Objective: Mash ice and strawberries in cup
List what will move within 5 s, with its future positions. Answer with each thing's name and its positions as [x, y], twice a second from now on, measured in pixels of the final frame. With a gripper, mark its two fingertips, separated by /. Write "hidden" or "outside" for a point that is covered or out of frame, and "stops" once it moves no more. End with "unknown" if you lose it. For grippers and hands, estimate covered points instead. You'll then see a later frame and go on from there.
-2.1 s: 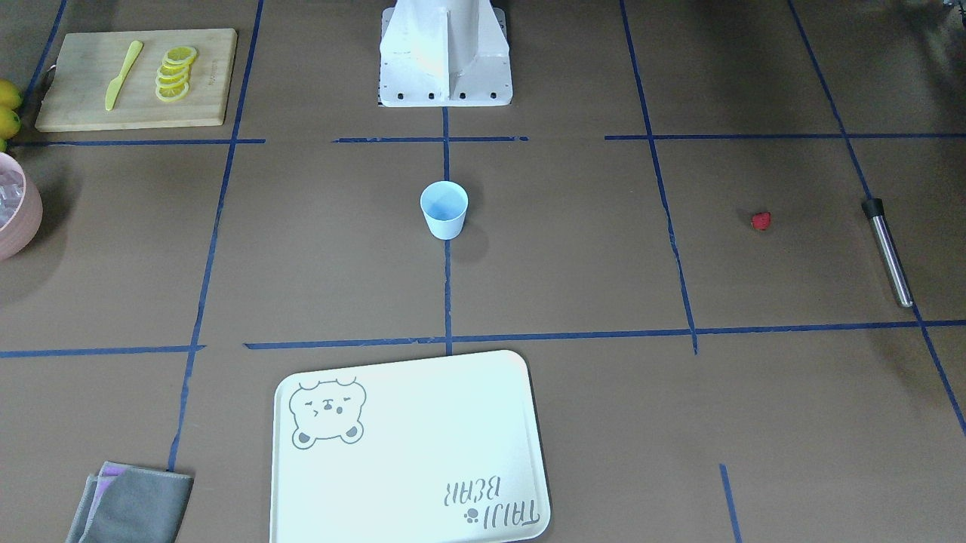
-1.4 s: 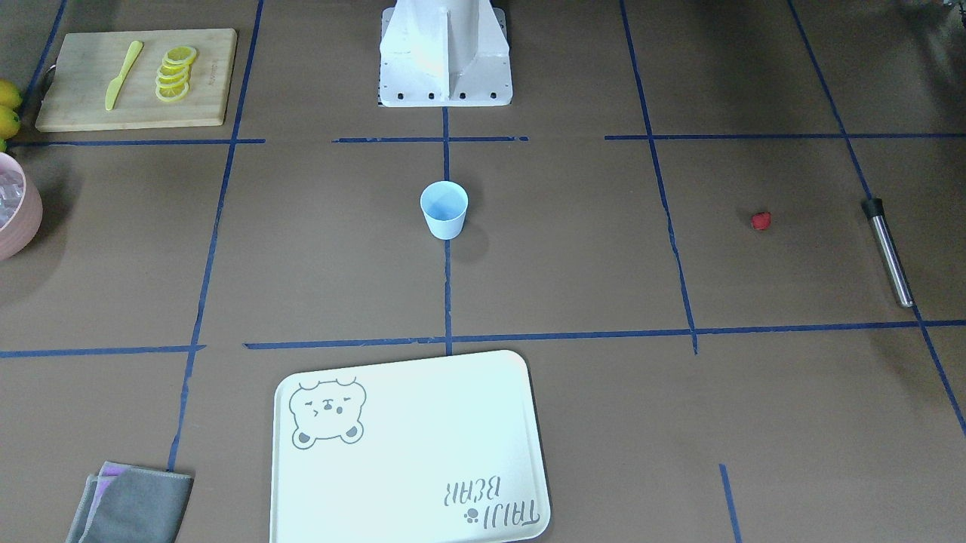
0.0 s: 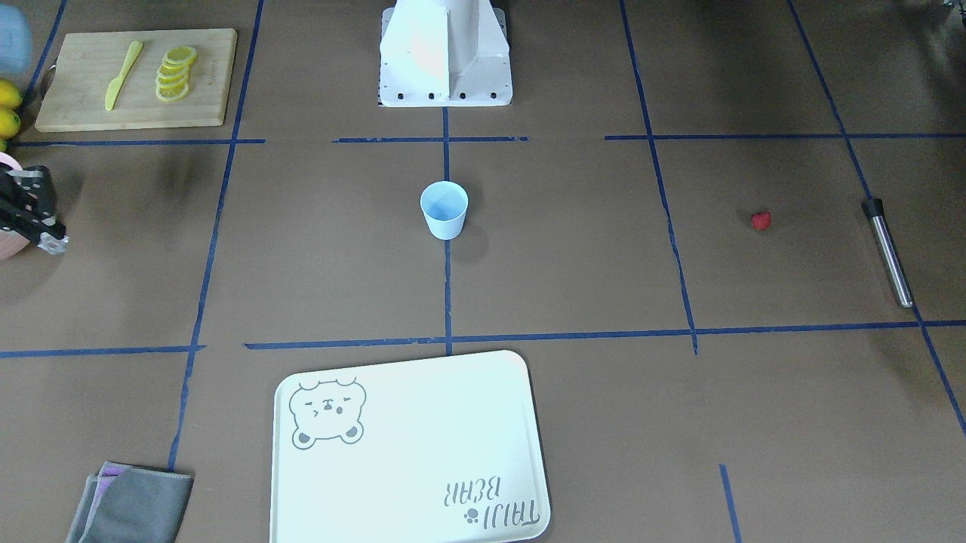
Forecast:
clear ice cube: [53, 243] [235, 227] [315, 215] [382, 203] [441, 193] hidden hidden hidden hidden hidden hidden
robot's right gripper: [64, 235]/[48, 240] [243, 222]/[228, 226] [389, 203]/[375, 205] [442, 198]/[429, 199] [449, 193]/[434, 194] [465, 185]/[418, 188] [388, 197]/[328, 205] [211, 200]/[143, 216] [27, 177]/outside outside outside

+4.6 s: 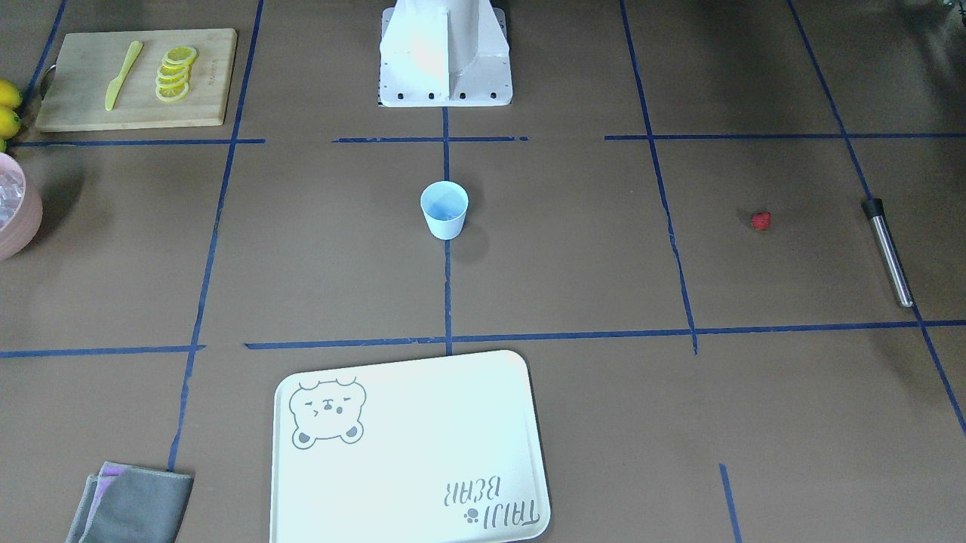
clear ice cube: hidden hidden hidden hidden hidden hidden hidden [20, 211] [165, 205] [334, 199] [412, 194]
robot's right gripper: outside outside outside outside outside outside outside [6, 202]/outside [195, 200]/[179, 202] [355, 190]/[340, 191] [446, 189]/[433, 188]

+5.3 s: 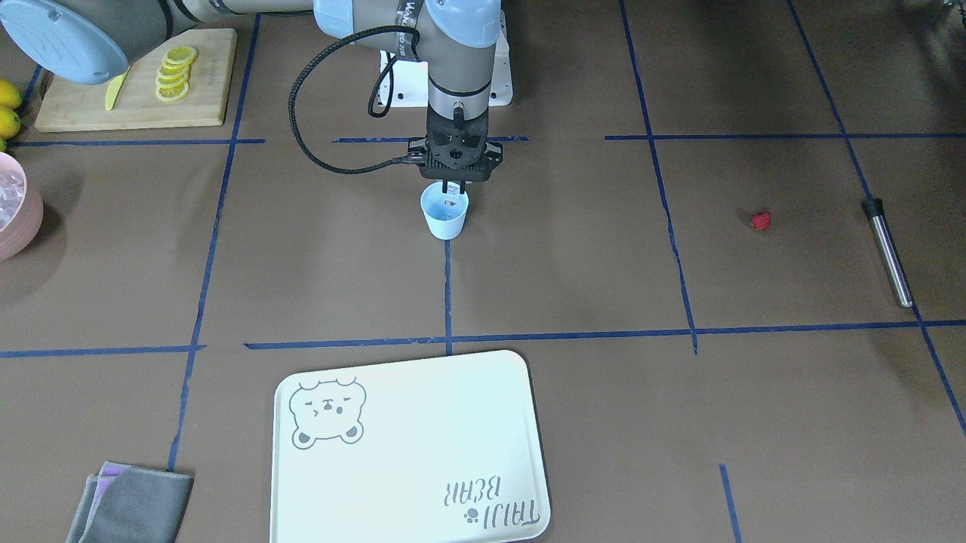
clear ice cube: [453, 192] [448, 199] [443, 206] stops
robot's right gripper: [459, 190]/[446, 189] [459, 190]/[444, 190] [477, 185]/[426, 182] [401, 185]/[341, 186] [218, 189]/[149, 200] [46, 178]/outside outside outside outside outside outside

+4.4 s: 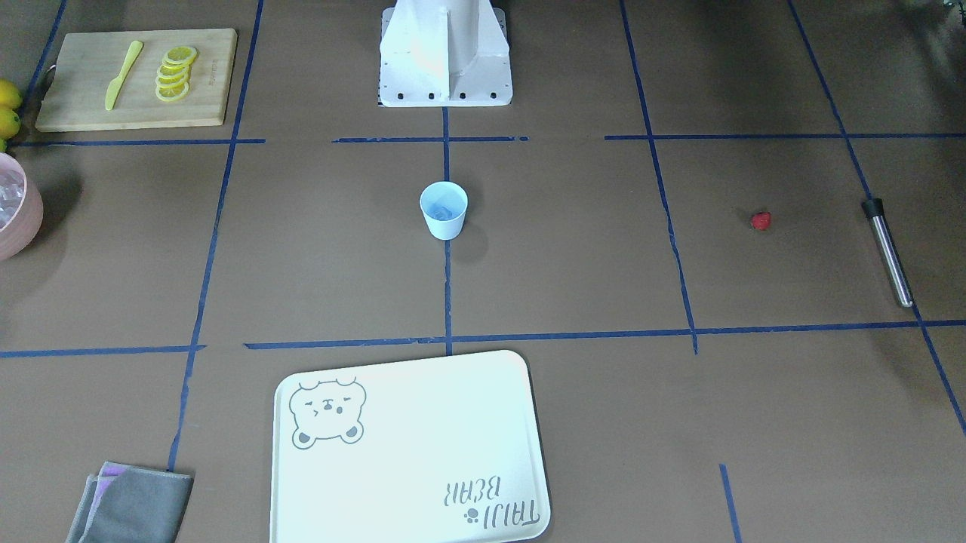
clear ice cube: hidden hidden hidden hidden hidden hidden [251, 240] [346, 217] [440, 194] [446, 200] [447, 207]
robot's right gripper: outside outside outside outside outside [128, 252]/[113, 256] [287, 234]/[272, 236] [414, 208]/[400, 209] [450, 194]/[437, 195] [455, 191]/[433, 193] [473, 184]/[420, 187]

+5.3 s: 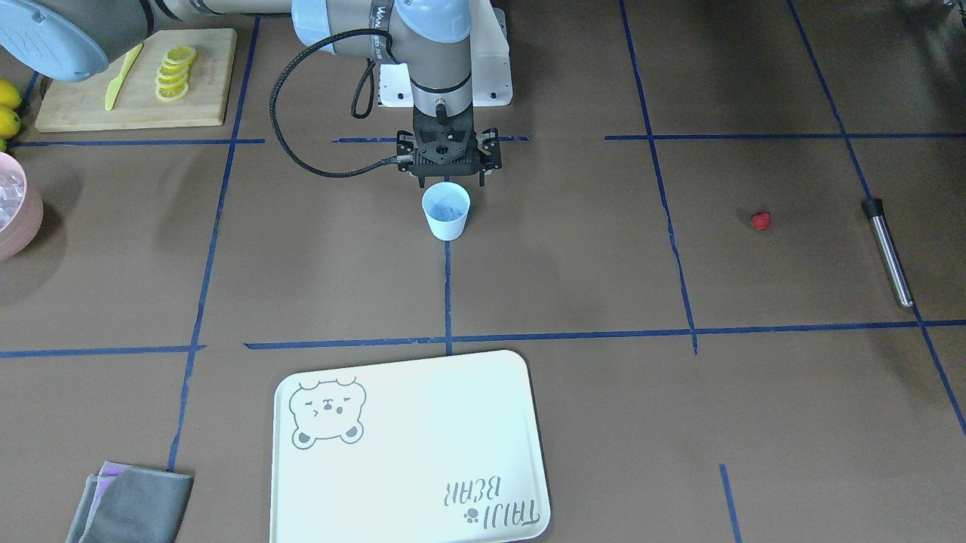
robot's left gripper: outside outside outside outside outside/[955, 214] [937, 228]/[878, 211] [847, 210]/[791, 204] [811, 223]/[761, 217] [798, 230]/[752, 223] [786, 225]/[740, 220] [769, 224]/[742, 220]
robot's right gripper: [480, 182]/[426, 184] [477, 188]/[421, 189] [367, 236]/[305, 241] [149, 267]/[76, 284] outside outside outside stops

